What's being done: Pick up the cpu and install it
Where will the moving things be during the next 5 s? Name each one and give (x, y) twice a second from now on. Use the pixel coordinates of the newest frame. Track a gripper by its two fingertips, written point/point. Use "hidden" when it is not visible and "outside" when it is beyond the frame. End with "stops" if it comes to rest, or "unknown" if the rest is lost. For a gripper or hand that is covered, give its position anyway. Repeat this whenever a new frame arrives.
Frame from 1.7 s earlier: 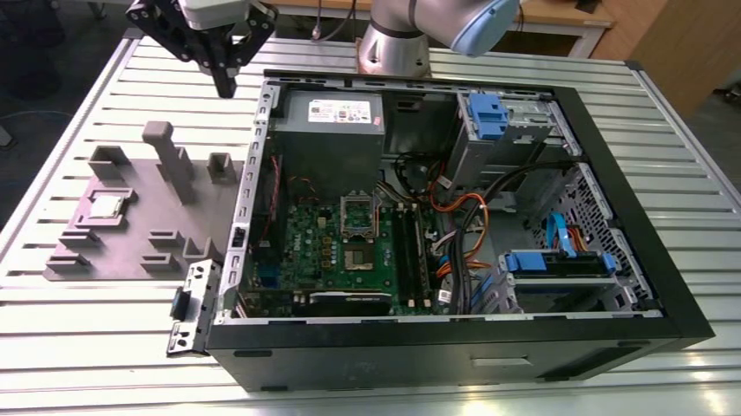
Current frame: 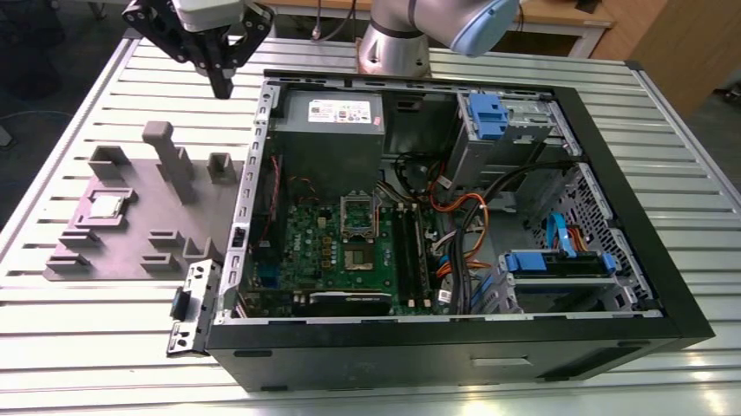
gripper: (229, 100)/(228, 100) (228, 100)/(227, 100) (228, 101)/(227, 101) (226, 102)/(225, 102) (226, 102)/(225, 102) (225, 103)/(225, 103) (222, 103)/(222, 103) (221, 104)/(221, 104) (220, 104)/(219, 104) (216, 104)/(215, 104) (212, 104)/(211, 104)

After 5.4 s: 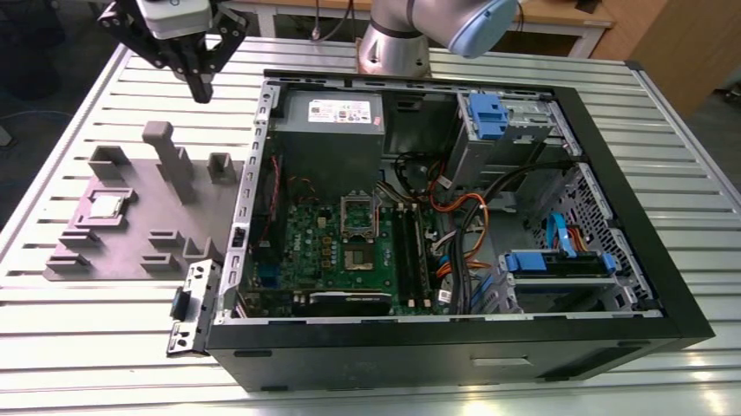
gripper: (209, 104)/(209, 104) (209, 105)/(208, 104) (206, 105)/(206, 104) (204, 105)/(203, 105) (203, 105)/(202, 105) (202, 106)/(201, 106) (200, 106)/(199, 106) (198, 106)/(197, 106) (196, 107)/(195, 107) (193, 107)/(193, 107) (187, 107)/(186, 107)

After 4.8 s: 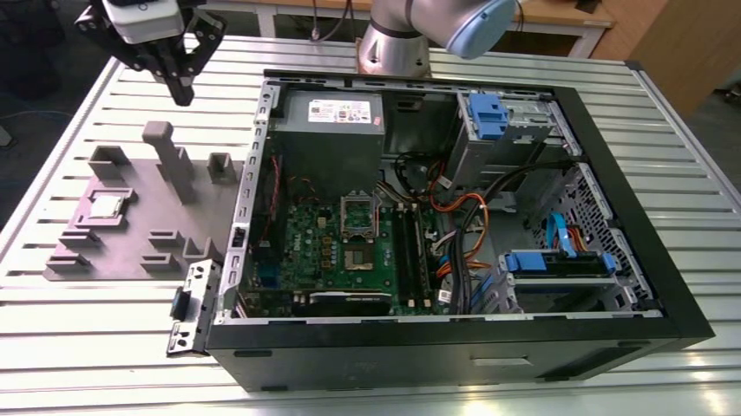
gripper: (190, 107)/(190, 107) (180, 108)/(180, 108) (174, 108)/(173, 108) (172, 108)/(172, 108) (172, 109)/(172, 108) (171, 109)/(170, 108) (163, 108)/(162, 108) (156, 109)/(155, 108) stops

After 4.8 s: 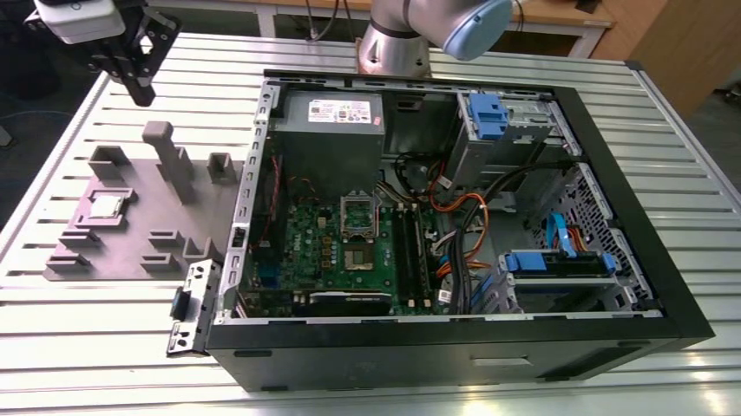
gripper: (152, 109)/(151, 109) (149, 109)/(148, 109) (146, 109)/(146, 109) (142, 109)/(141, 109) (135, 109)/(135, 109) (122, 109)/(122, 109) (101, 109)/(100, 109) (89, 109)/(89, 109) (89, 109)/(88, 109) (77, 110)/(76, 110) (61, 110)/(60, 110)

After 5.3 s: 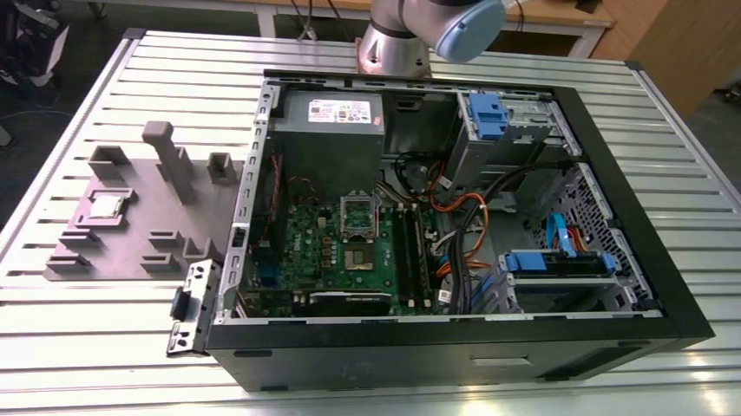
gripper: (55, 111)/(54, 111) (44, 111)/(43, 111) (41, 112)/(41, 111) (41, 111)/(40, 111) (41, 111)/(40, 111) (41, 112)/(40, 112) (46, 113)/(34, 113) (56, 113)/(23, 112) (65, 114)/(14, 114) (68, 119)/(15, 118) (68, 123)/(15, 122)

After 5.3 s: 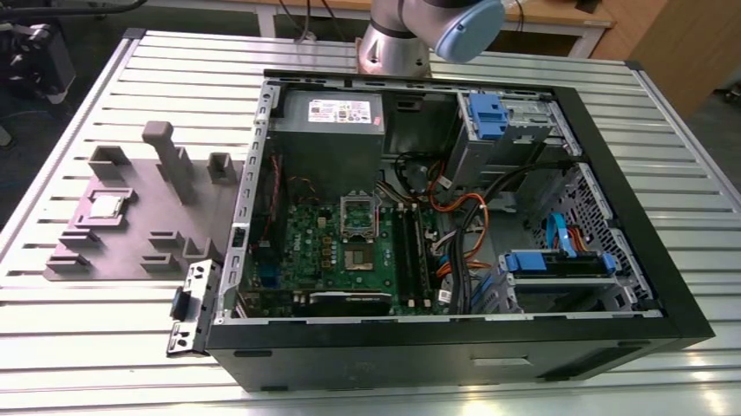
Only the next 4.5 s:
gripper: (69, 127)/(16, 125) (73, 133)/(20, 133) (78, 139)/(25, 139) (79, 141)/(26, 141) (80, 142)/(28, 142) (82, 144)/(30, 145) stops

